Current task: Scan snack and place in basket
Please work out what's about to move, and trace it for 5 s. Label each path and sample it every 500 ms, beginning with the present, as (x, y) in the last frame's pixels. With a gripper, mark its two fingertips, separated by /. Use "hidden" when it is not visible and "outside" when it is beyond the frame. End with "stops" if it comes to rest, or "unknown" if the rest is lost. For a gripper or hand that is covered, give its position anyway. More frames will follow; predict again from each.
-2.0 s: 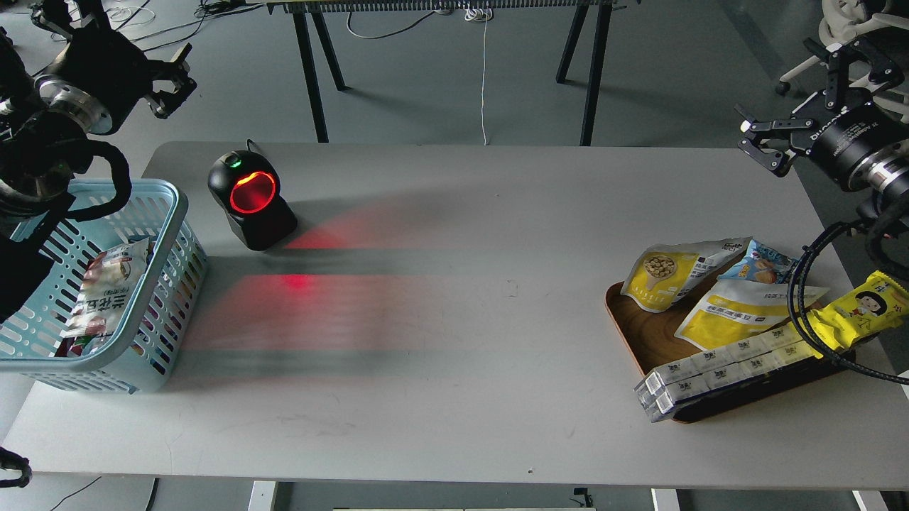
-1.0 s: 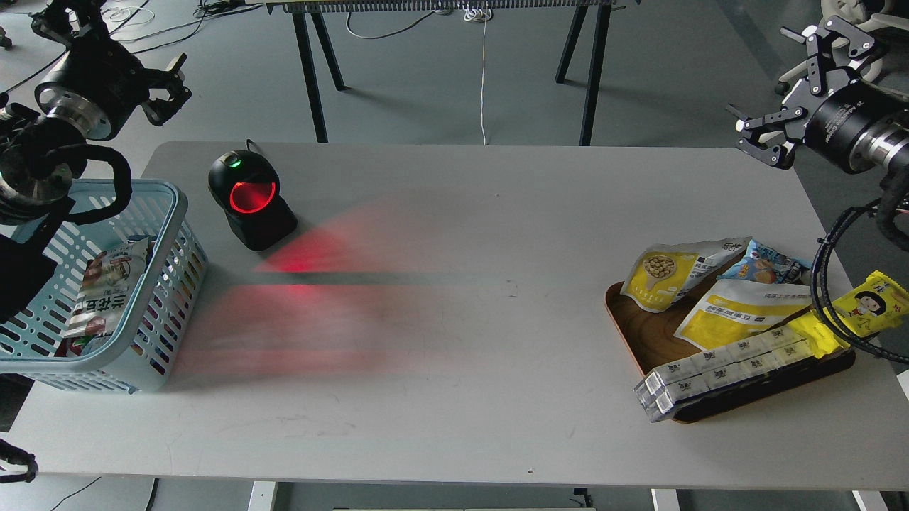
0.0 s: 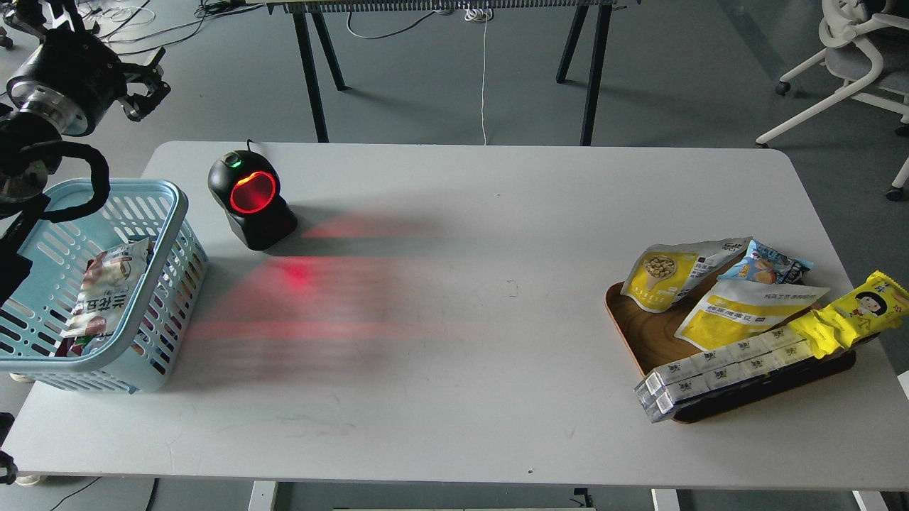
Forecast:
yellow and white snack pouch: (679, 271) (679, 271) (679, 271) (679, 271) (679, 271) (679, 271) (675, 267) (628, 210) (524, 205) (404, 252) (385, 259)
robot's right gripper: outside outside outside/(705, 56) (749, 145)/(746, 220) (714, 205)/(717, 267) (684, 233)/(686, 251) (685, 246)/(685, 246) (650, 185)/(650, 186) (542, 164)/(542, 164) (417, 219)/(417, 219) (392, 228)/(392, 228)

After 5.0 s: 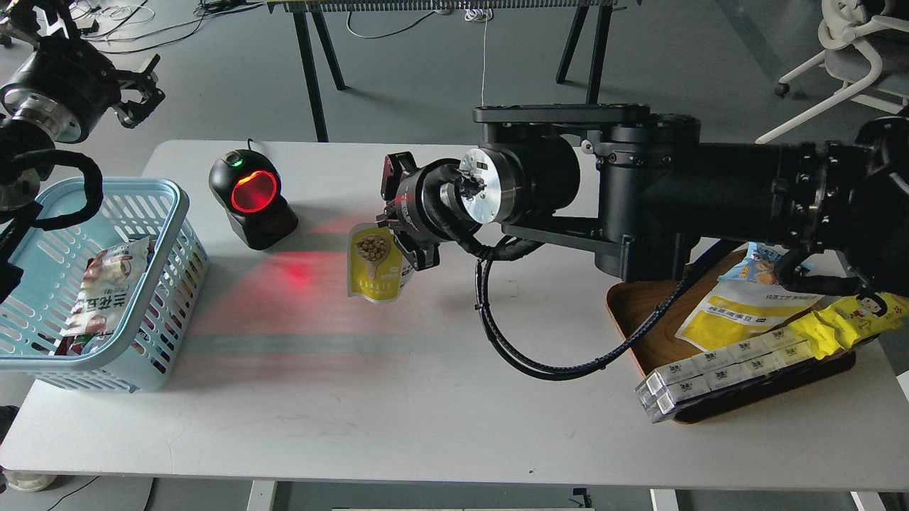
yellow and white snack pouch: (385, 260) (415, 261) (421, 258) (428, 254) stops
robot's left gripper: (101, 15)/(166, 75) (100, 15)/(165, 76) (97, 14)/(163, 74) outside/(119, 53) outside outside outside (393, 91)/(330, 46) (461, 242)/(426, 182) (441, 251)/(406, 202) (417, 236)/(416, 235)
robot's right gripper: (393, 226)/(393, 226) (417, 225)/(420, 239) (414, 197)/(428, 251) (419, 119)/(431, 182) outside/(676, 17) (833, 5)/(765, 62) (815, 33)/(751, 88) (807, 51)/(748, 108) (772, 68)/(718, 124) stops

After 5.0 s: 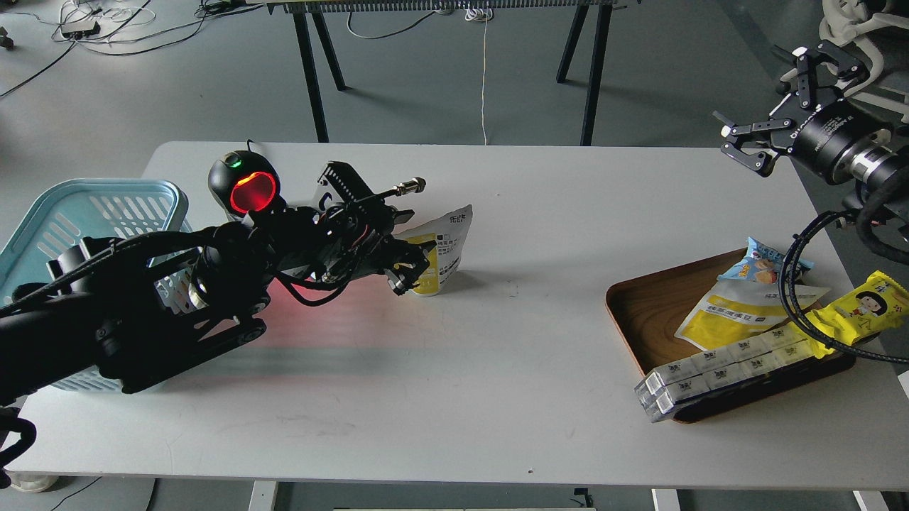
yellow and white snack pouch: (430, 253) (424, 241) (412, 221) (364, 209) (348, 210) (332, 211) (344, 195) (368, 178) (329, 182) (300, 142) (267, 75)
robot's left gripper: (418, 237)/(416, 235) (416, 227)/(416, 227) (391, 200)/(391, 200) (339, 190)/(339, 190) (325, 188)/(325, 188) (301, 193)/(301, 193) (321, 174)/(321, 174) (348, 148)/(348, 148) (304, 155)/(304, 155) (291, 174)/(291, 174) (223, 47)/(223, 47)

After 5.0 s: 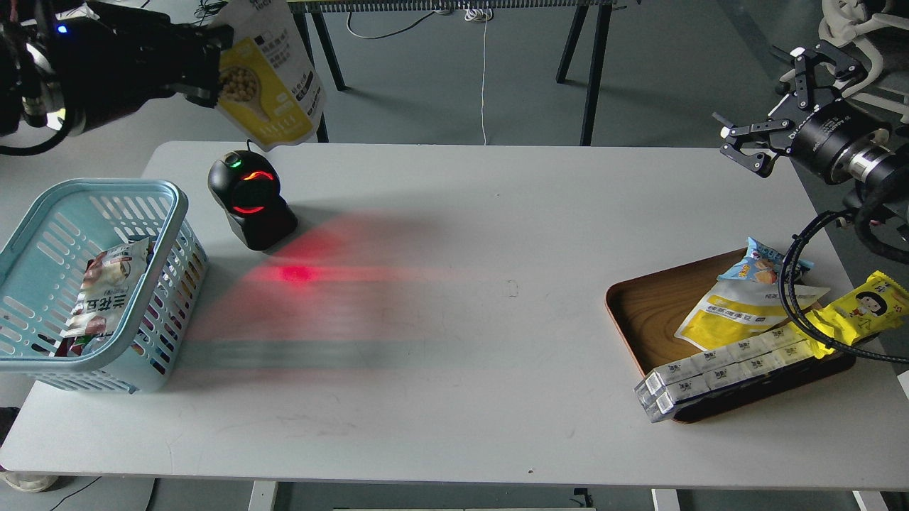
yellow and white snack pouch: (266, 72) (146, 28) (32, 96) (15, 173) (22, 228) (32, 268) (47, 292) (45, 303) stops
robot's left gripper: (219, 39)/(219, 39) outside outside outside outside outside (14, 289)/outside (12, 264)/outside outside outside (202, 25)/(261, 80)
robot's right gripper: (764, 67)/(712, 124) (760, 66)/(708, 123) (761, 62)/(709, 119) (759, 61)/(707, 119) (758, 64)/(707, 122) (757, 64)/(706, 122) (749, 66)/(699, 123) (750, 66)/(700, 123) (748, 57)/(697, 116) (715, 55)/(666, 113) (746, 52)/(692, 111)

